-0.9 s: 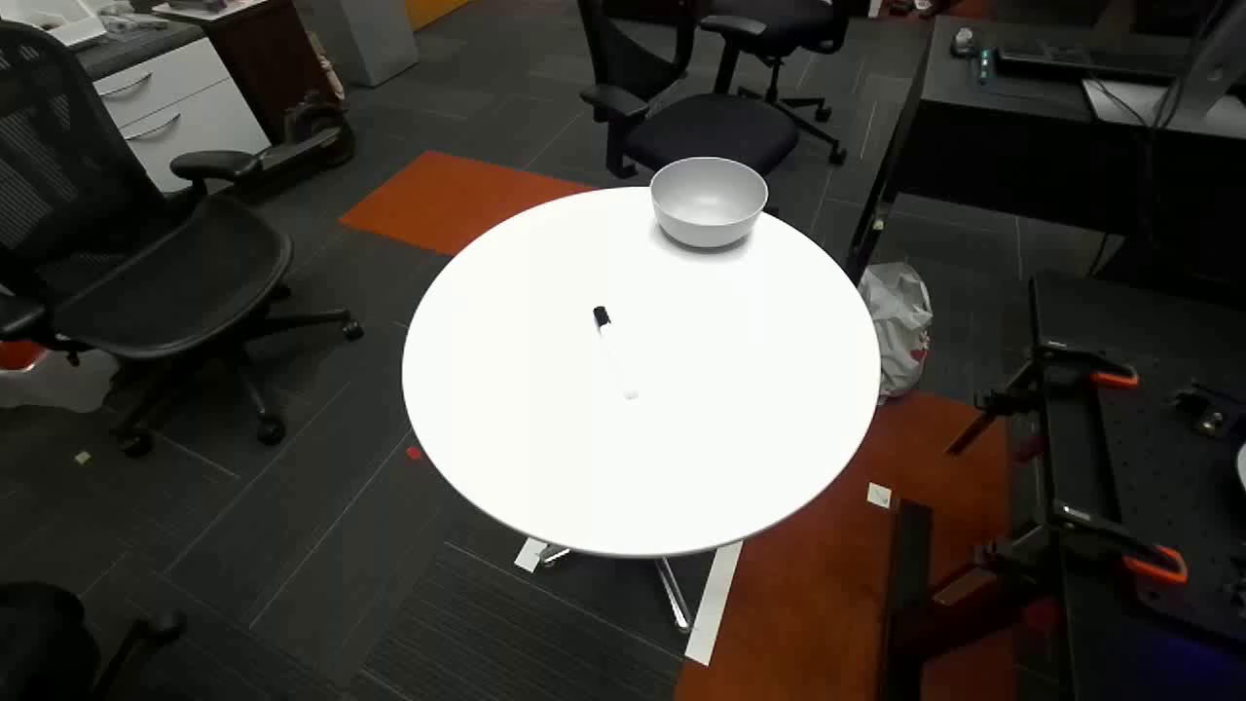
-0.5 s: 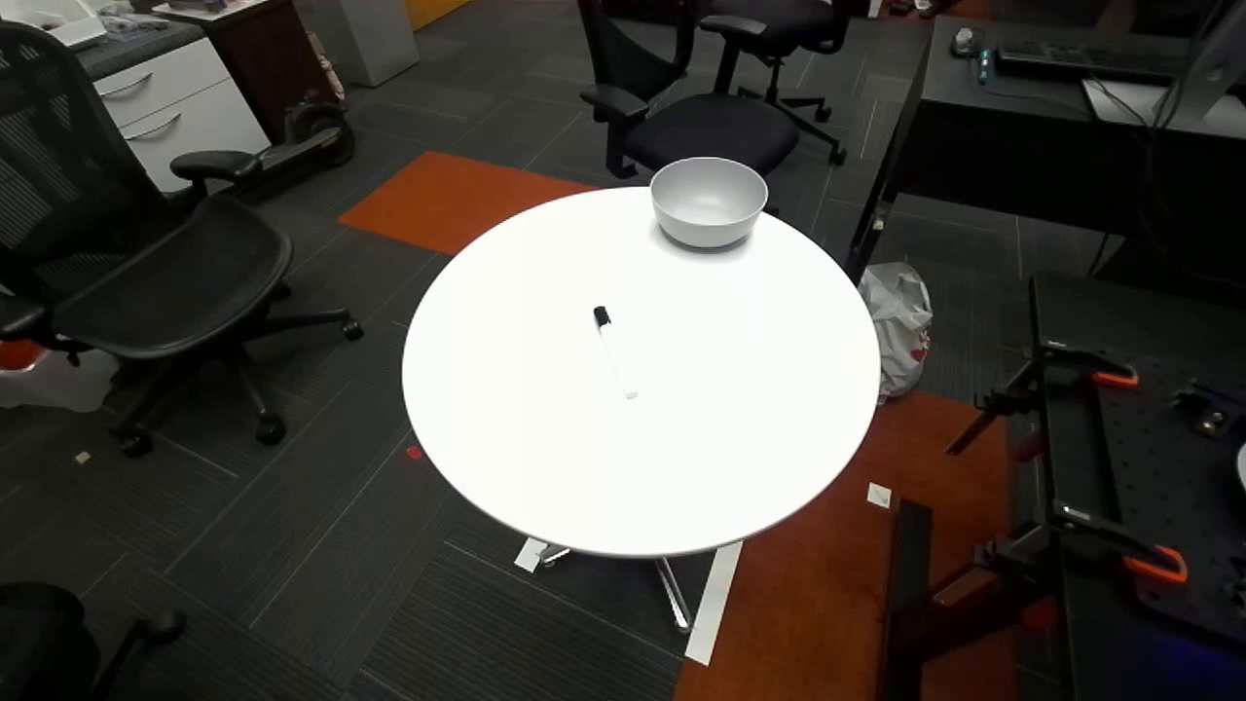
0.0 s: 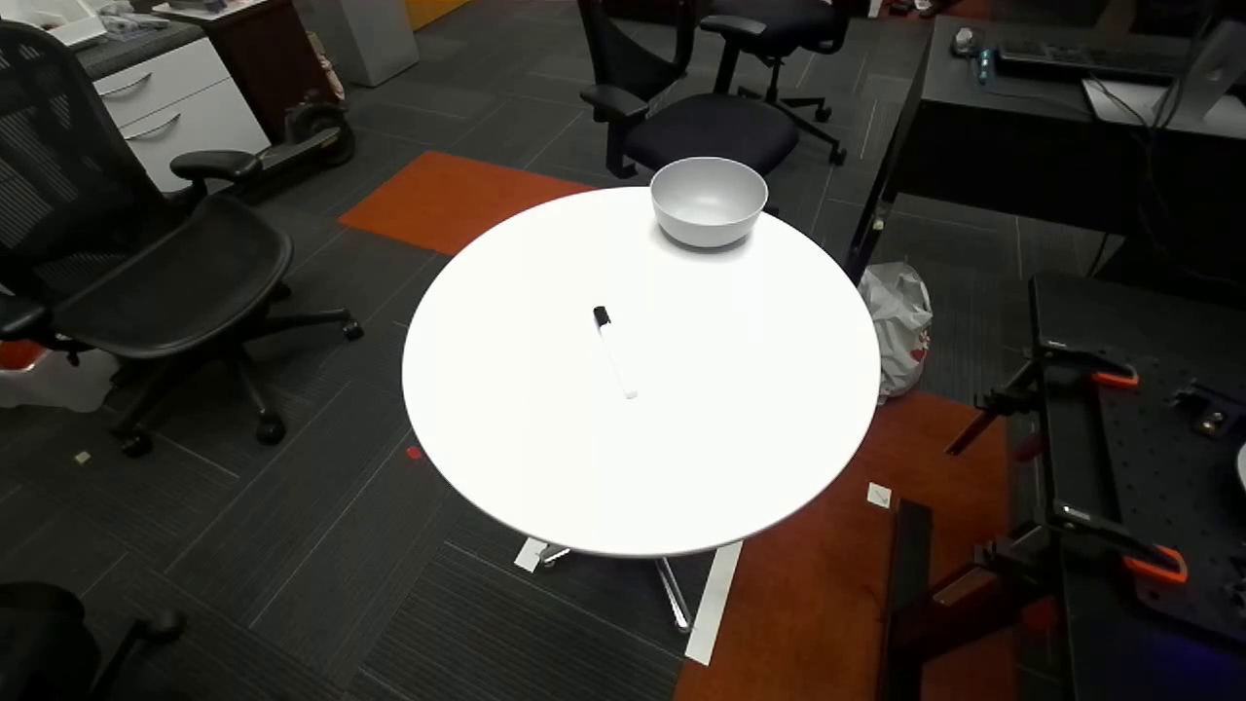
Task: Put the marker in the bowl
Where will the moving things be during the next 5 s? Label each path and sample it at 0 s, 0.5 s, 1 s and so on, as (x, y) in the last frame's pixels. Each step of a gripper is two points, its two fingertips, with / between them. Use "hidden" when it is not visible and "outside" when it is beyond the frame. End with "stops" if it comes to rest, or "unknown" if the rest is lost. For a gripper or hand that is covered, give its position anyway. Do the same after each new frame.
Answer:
gripper: outside/(1235, 4) (973, 68)/(917, 132) (822, 202)/(722, 240) (719, 260)/(622, 271) (684, 276)/(594, 284) (673, 310)/(592, 322) (664, 323)/(588, 335) (654, 330)/(581, 341) (657, 348)/(586, 359) (650, 358)/(591, 366) (630, 366)/(611, 369)

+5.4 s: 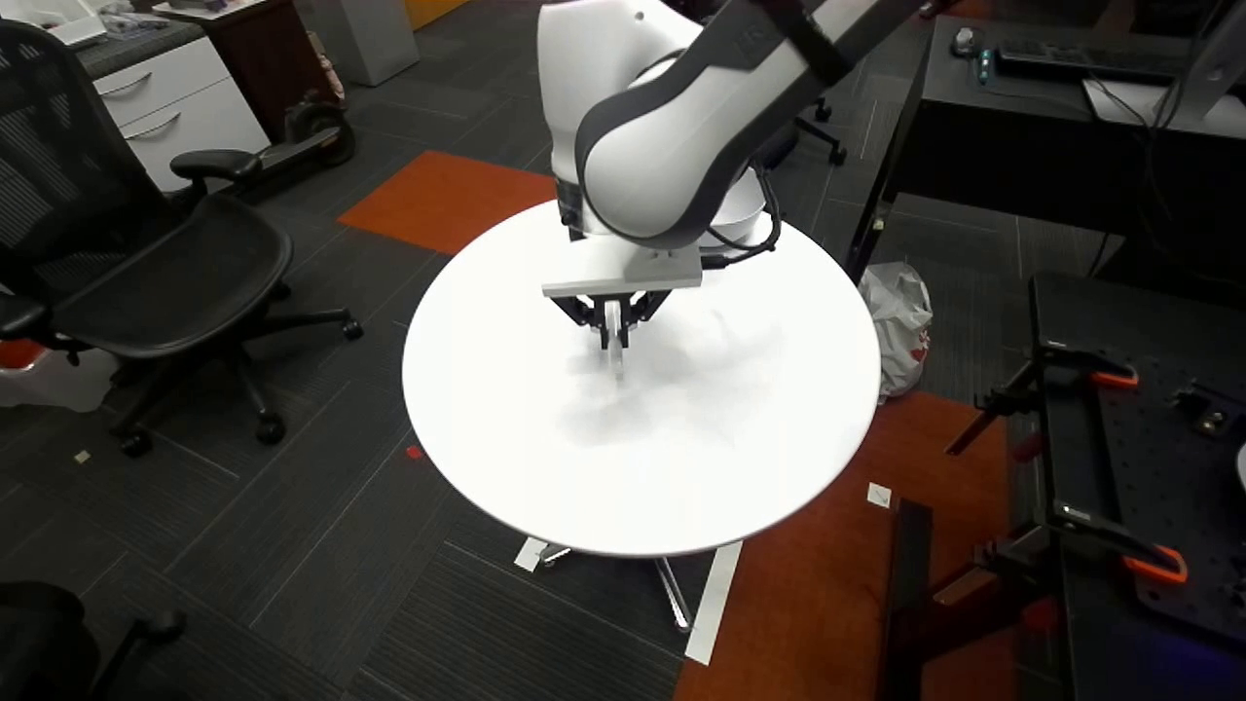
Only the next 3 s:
white marker with black cap: (613, 331) (672, 197) (716, 151) (731, 149) (709, 183) (707, 202) (718, 203)
gripper: (622, 343)/(607, 344) (678, 213)/(662, 212) (724, 154)/(708, 153) (738, 163)/(723, 162) (739, 174)/(711, 171) (747, 165)/(685, 156) (746, 162)/(682, 153)

